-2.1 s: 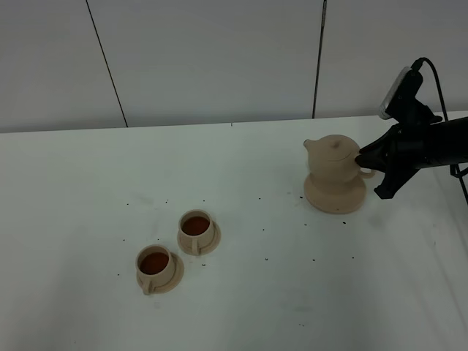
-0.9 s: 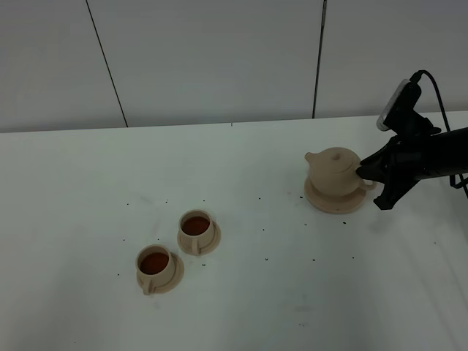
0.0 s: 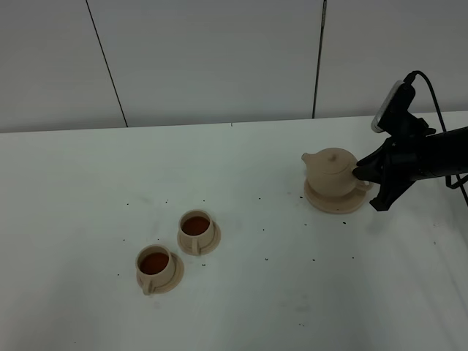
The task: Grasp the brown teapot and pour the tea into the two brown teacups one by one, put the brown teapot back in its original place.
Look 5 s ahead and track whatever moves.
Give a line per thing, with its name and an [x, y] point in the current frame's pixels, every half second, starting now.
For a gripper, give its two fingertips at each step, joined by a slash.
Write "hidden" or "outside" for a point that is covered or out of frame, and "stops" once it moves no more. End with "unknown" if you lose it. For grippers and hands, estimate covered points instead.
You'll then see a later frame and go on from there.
brown teapot: [333, 173] [333, 173] [333, 178] [335, 179] [336, 179] [336, 180] [336, 181] [339, 182] stops
black robot gripper: [352, 173]/[357, 164] [352, 173]/[357, 165] [352, 178]/[356, 169] [354, 179]/[358, 170] [355, 179]/[360, 171] [355, 180]/[359, 172] [354, 180]/[358, 172] [350, 181]/[359, 168] [350, 180]/[360, 164] [359, 143]/[371, 124] [389, 80]/[407, 56]

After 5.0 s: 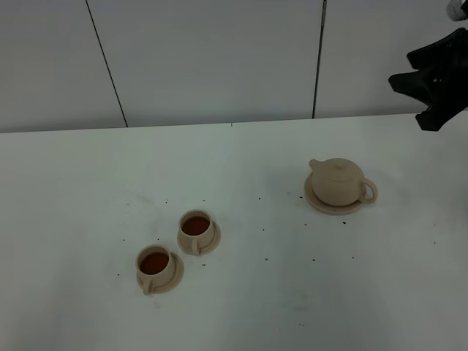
black robot gripper: [389, 80]/[407, 56] [438, 25]/[455, 9] outside outside outside outside outside outside outside outside outside

